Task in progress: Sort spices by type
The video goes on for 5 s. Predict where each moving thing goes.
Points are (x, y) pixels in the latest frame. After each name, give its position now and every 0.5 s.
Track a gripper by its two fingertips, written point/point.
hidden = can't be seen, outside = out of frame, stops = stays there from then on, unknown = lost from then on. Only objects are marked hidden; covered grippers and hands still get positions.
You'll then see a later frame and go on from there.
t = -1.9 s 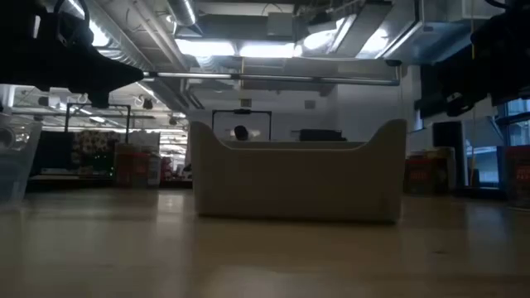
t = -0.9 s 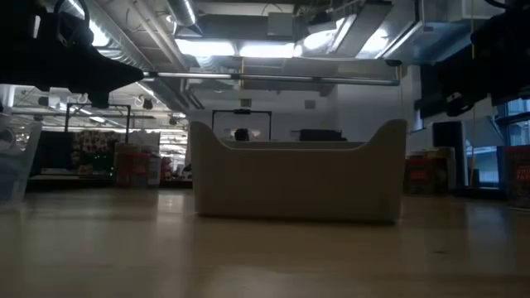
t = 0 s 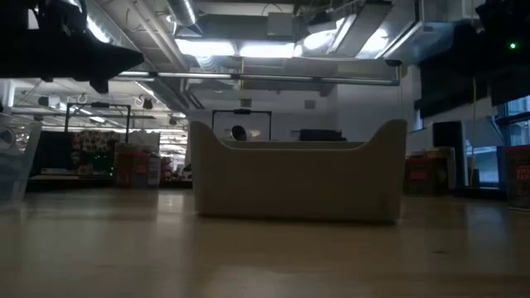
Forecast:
red spice tin: (421, 176) (421, 176) (421, 176) (421, 176) (421, 176) (421, 176) (420, 176) (419, 176) hidden (347, 135) (324, 130)
robot's left gripper: (143, 59)/(142, 58) (143, 48)/(143, 47) (148, 60)/(148, 60) (148, 60)/(148, 60) (148, 60)/(148, 60) (148, 61)/(149, 61) (148, 61)/(149, 61) (148, 61)/(149, 61) (148, 61)/(149, 61) (149, 63)/(149, 63) (151, 71)/(151, 71)
robot's right gripper: (420, 61)/(420, 61) (412, 56)/(412, 56) (394, 92)/(394, 92) (405, 130)/(405, 130) (406, 149)/(409, 143) (414, 164)/(414, 155) (417, 171)/(416, 165) (412, 169)/(411, 164) (378, 149)/(379, 146) (338, 117)/(340, 114) (308, 101)/(310, 98)

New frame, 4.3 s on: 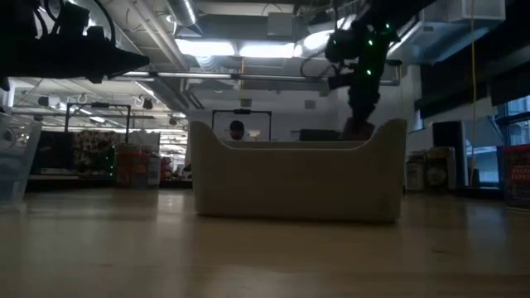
red spice tin: (356, 137) (333, 132) (311, 126) (288, 121) (296, 152) hidden hidden hidden hidden hidden hidden
robot's left gripper: (148, 62)/(149, 61) (149, 66)/(149, 66) (153, 79)/(154, 79) (154, 80)/(154, 80) (154, 79)/(154, 79) (154, 80)/(154, 79) (154, 79)/(154, 79) (154, 79)/(154, 79) (153, 80)/(153, 79) (155, 70)/(165, 68) (145, 102)/(158, 104)
robot's right gripper: (354, 130)/(355, 127) (320, 109)/(321, 106) (297, 94)/(300, 91) (289, 115)/(290, 110) (293, 145)/(292, 140) (295, 165)/(293, 158) (294, 165)/(292, 157) (296, 119)/(297, 117) (309, 108)/(311, 108) (310, 103)/(315, 104) (309, 108)/(315, 109)

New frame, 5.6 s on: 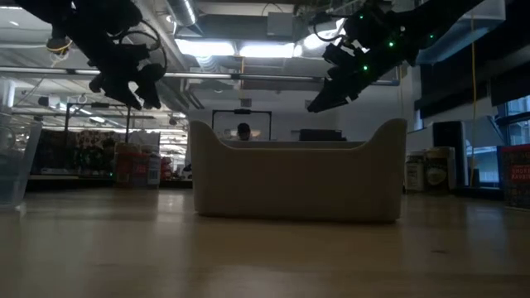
red spice tin: (132, 171) (132, 171) (132, 171) (132, 171) (132, 171) (140, 165) (170, 139) (200, 113) (232, 98) (255, 116) hidden
robot's left gripper: (142, 108)/(159, 108) (134, 134)/(154, 135) (129, 145)/(149, 148) (124, 156)/(144, 162) (127, 158)/(143, 162) (131, 159)/(144, 162) (149, 146)/(160, 147) (188, 106)/(196, 105) (223, 85)/(229, 84) (249, 103)/(254, 103) (258, 135)/(260, 139)

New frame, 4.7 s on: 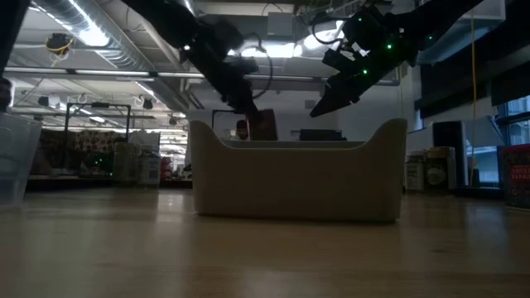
robot's left gripper: (255, 116)/(259, 118) (259, 144)/(260, 149) (258, 156)/(259, 162) (256, 133)/(259, 137) (231, 99)/(234, 99) (212, 116)/(217, 116) (211, 119)/(216, 119) stops
robot's right gripper: (312, 113)/(318, 112) (312, 113)/(318, 112) (311, 113)/(318, 112) (311, 112)/(318, 111) (316, 113)/(324, 110) (356, 105)/(366, 100) (379, 119)/(391, 114) (391, 137)/(402, 131) (404, 147)/(414, 140) (409, 148)/(420, 142) (412, 157)/(422, 150)

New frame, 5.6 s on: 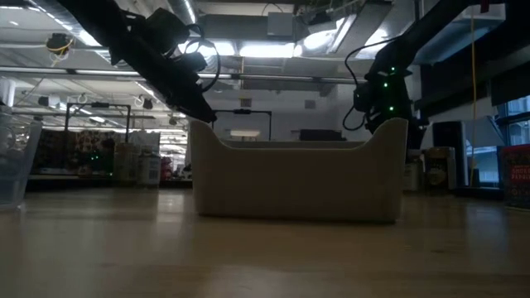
glass spice jar with white label: (412, 172) (412, 172) hidden (351, 131) (335, 110) (326, 76) (328, 78) (342, 116) (351, 145) (350, 150) (348, 156)
robot's left gripper: (211, 120)/(216, 119) (211, 120)/(216, 119) (211, 120)/(216, 118) (214, 119)/(219, 117) (217, 119)/(219, 117) (217, 124)/(214, 122) (209, 134)/(204, 129) (212, 129)/(205, 124) stops
robot's right gripper: (405, 160)/(416, 156) (411, 167)/(421, 163) (404, 165)/(411, 162) (364, 143)/(368, 141) (337, 107)/(337, 110) (333, 64)/(331, 77) (331, 53)/(330, 70) (350, 113)/(347, 121) (365, 146)/(360, 149) (362, 149)/(358, 152) (352, 107)/(347, 118)

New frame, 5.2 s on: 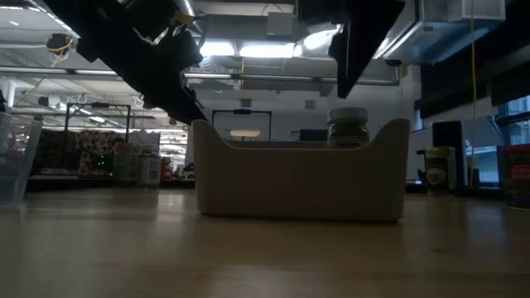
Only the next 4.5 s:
robot's left gripper: (212, 129)/(206, 124) (213, 129)/(209, 124) (205, 122)/(211, 123) (177, 123)/(190, 126) (157, 122)/(171, 125) (150, 144)/(163, 149) (150, 146)/(163, 152) (151, 138)/(163, 144) (148, 148)/(160, 153) (146, 162)/(155, 165)
robot's right gripper: (351, 79)/(343, 95) (364, 85)/(359, 93) (362, 137)/(365, 137) (353, 147)/(361, 145) (348, 150)/(357, 147) stops

